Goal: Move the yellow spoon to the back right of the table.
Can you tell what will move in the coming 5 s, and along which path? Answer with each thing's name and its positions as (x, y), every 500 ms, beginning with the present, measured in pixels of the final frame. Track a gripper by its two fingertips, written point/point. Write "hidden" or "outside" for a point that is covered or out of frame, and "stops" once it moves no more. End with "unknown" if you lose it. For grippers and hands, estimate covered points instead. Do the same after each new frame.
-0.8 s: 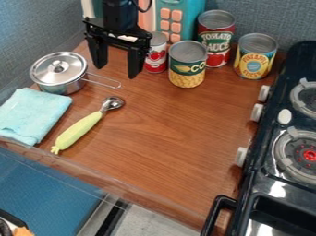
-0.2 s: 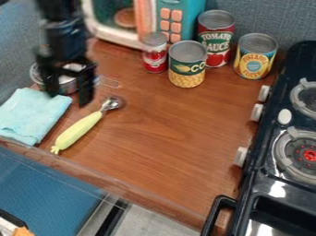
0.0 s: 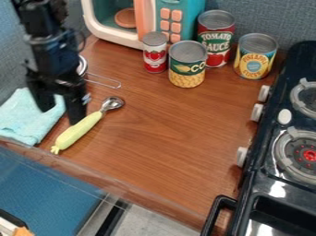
yellow-handled spoon: (86, 126) (86, 126) (86, 126) (86, 126) (92, 126) (109, 128) (126, 129) (150, 134) (184, 137) (207, 129) (221, 119)
black robot gripper: (46, 110)/(75, 124) (48, 123)/(76, 137) (53, 130)/(80, 144) (59, 132)/(81, 142) (69, 135)/(86, 144) (86, 137)/(104, 145) (103, 140)/(122, 147) (132, 147)/(153, 152) (171, 151)/(193, 154) (194, 143)/(215, 148) (208, 133)/(228, 137)

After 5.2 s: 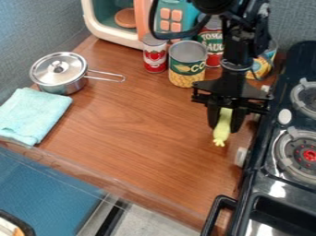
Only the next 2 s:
yellow-handled spoon: (226, 115) (232, 117) stops
black robot gripper: (213, 129)/(234, 132) (216, 127)/(237, 132) (196, 115)/(225, 122) (176, 103)/(212, 112) (157, 91)/(199, 102)

